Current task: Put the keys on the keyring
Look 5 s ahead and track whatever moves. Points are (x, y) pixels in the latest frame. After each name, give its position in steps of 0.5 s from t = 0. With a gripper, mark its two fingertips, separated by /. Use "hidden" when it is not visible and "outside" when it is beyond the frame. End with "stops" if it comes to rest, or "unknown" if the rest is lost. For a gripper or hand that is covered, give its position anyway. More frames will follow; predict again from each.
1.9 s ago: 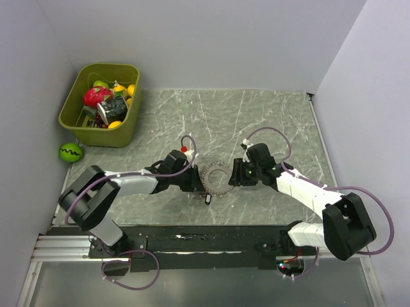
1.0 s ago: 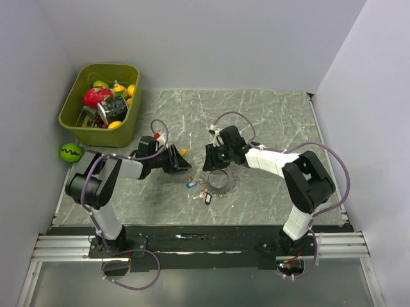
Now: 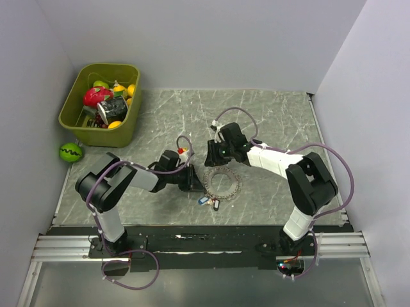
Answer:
metal keyring disc with tagged keys: (222, 183) (222, 183) (222, 183) (222, 183) (222, 183) (222, 183) (221, 183) (221, 183) (221, 183) (221, 183) (218, 175)
robot's left gripper: (204, 190)/(205, 190) (203, 190)/(207, 190) (194, 177)/(201, 175) (195, 171)/(202, 169) (195, 172)/(201, 171) (196, 172)/(202, 171) (196, 172)/(202, 171) (196, 173)/(202, 171) (196, 173)/(202, 172) (196, 173)/(203, 172) (196, 162)/(203, 163)
robot's right gripper: (205, 164)/(210, 163) (214, 167)/(222, 166) (233, 188)/(242, 188) (232, 198)/(238, 200) (234, 196)/(237, 197) (234, 195)/(238, 196) (233, 194)/(234, 195) (237, 191)/(238, 191) (233, 194)/(237, 195) (235, 194)/(235, 194) (232, 175)/(232, 175)

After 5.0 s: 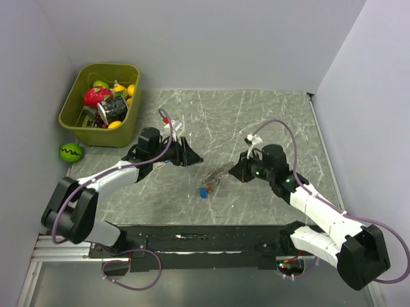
metal keyring disc with tagged keys: (218, 174) (209, 166) (213, 166) (208, 166) (203, 166) (201, 165) (204, 164) (204, 161) (206, 161) (207, 163) (210, 166)
robot's left gripper: (196, 158)/(203, 160) (196, 148)/(200, 155) (201, 152)/(202, 160) (206, 159)/(206, 167) (208, 157)/(206, 165) (209, 156)/(207, 164) (209, 155)/(209, 158) (208, 152)/(209, 161) (207, 150)/(208, 160) (203, 149)/(204, 157) (204, 150)/(204, 158)
robot's right gripper: (229, 171)/(229, 171) (215, 157)/(215, 157) (212, 156)/(212, 156) (211, 155)/(211, 155) (210, 156)/(210, 156) (209, 155)/(209, 155) (209, 155)/(209, 155) (210, 152)/(210, 152) stops

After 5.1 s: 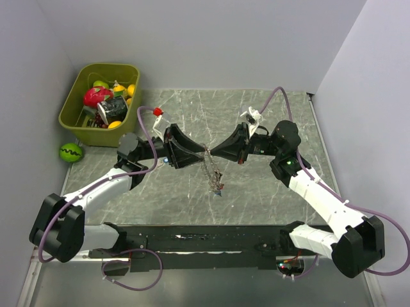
metal keyring disc with tagged keys: (211, 166) (209, 164) (213, 164) (211, 167) (209, 169) (209, 169) (208, 166) (208, 165) (201, 170) (195, 180) (183, 172)
robot's left gripper: (204, 149)/(204, 158) (206, 151)/(205, 159) (210, 155)/(209, 158) (210, 155)/(210, 157) (211, 152)/(210, 160) (209, 152)/(209, 158) (210, 154)/(210, 154) (208, 154)/(208, 154) (200, 161)/(200, 161) (195, 176)/(195, 176) (188, 164)/(188, 164)
robot's right gripper: (210, 151)/(210, 151) (210, 151)/(210, 151) (210, 152)/(210, 152) (210, 155)/(210, 155) (210, 154)/(210, 154) (210, 154)/(210, 154) (210, 153)/(210, 153) (219, 151)/(226, 130) (216, 147)/(224, 130) (214, 152)/(219, 134) (208, 139)/(217, 127)

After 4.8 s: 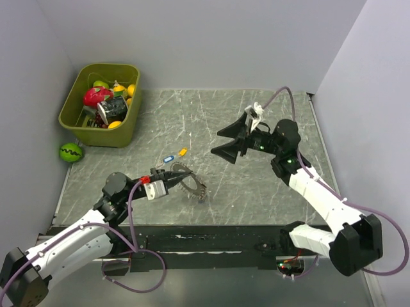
metal keyring disc with tagged keys: (188, 180) (171, 156) (164, 149) (160, 150) (160, 153) (161, 152) (162, 152) (161, 152) (163, 155) (164, 157) (162, 153)
robot's left gripper: (192, 172)/(192, 172) (173, 143)/(173, 143) (158, 137)/(158, 137) (158, 138)/(158, 138) (160, 140)/(160, 140) (161, 142)/(161, 142) stops
robot's right gripper: (211, 149)/(217, 132) (200, 127)/(215, 124) (184, 145)/(194, 145) (180, 153)/(187, 153) (178, 156)/(182, 156) (178, 156)/(178, 156) (175, 158)/(179, 159) (178, 159)/(178, 159) (184, 161)/(184, 161) (182, 158)/(188, 159) (181, 157)/(186, 158)

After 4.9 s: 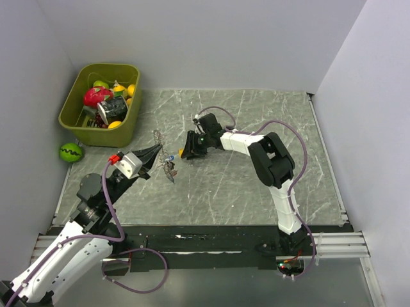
metal keyring disc with tagged keys: (162, 153) (164, 157) (163, 158) (168, 157) (181, 160) (191, 172) (187, 169) stops
key with yellow tag: (181, 154) (180, 154) (181, 158) (195, 146) (210, 153) (212, 158) (209, 159) (197, 166) (195, 168) (194, 167) (193, 165)
robot's left gripper: (161, 144)/(161, 144) (162, 144)/(162, 144) (162, 144)/(162, 144) (169, 146)/(169, 146) (180, 152)/(180, 152) (188, 162)/(188, 162) stops
robot's right gripper: (181, 157)/(187, 158) (179, 156)/(183, 157) (185, 158)/(185, 158) (199, 141)/(199, 141) (213, 147)/(213, 147) (212, 151)/(212, 151) (208, 153)/(208, 153) (196, 160)/(196, 160) (192, 161)/(192, 161) (192, 161)/(192, 161) (191, 158)/(191, 158)

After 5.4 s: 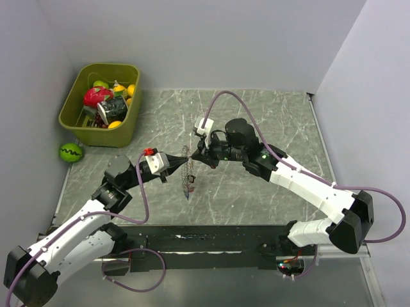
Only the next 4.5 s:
metal keyring disc with tagged keys: (186, 169) (188, 171) (190, 171) (192, 173) (194, 177) (194, 175) (195, 170) (197, 168) stops
key with yellow tag: (192, 164) (192, 166) (194, 168) (195, 172) (196, 174) (195, 174) (195, 171) (199, 168) stops
robot's left gripper: (188, 159)/(188, 159) (188, 158)/(188, 158) (190, 160)/(190, 160) (192, 165)/(192, 165) (193, 167)/(193, 167) (192, 166)/(192, 166) (193, 162)/(193, 162) (193, 153)/(195, 166) (197, 159)/(198, 165) (198, 159)/(198, 163)
robot's right gripper: (192, 156)/(192, 156) (193, 157)/(194, 155) (202, 163)/(207, 145) (198, 172)/(198, 161) (195, 170)/(195, 159) (194, 165)/(194, 165) (194, 162)/(194, 162) (197, 158)/(197, 158) stops

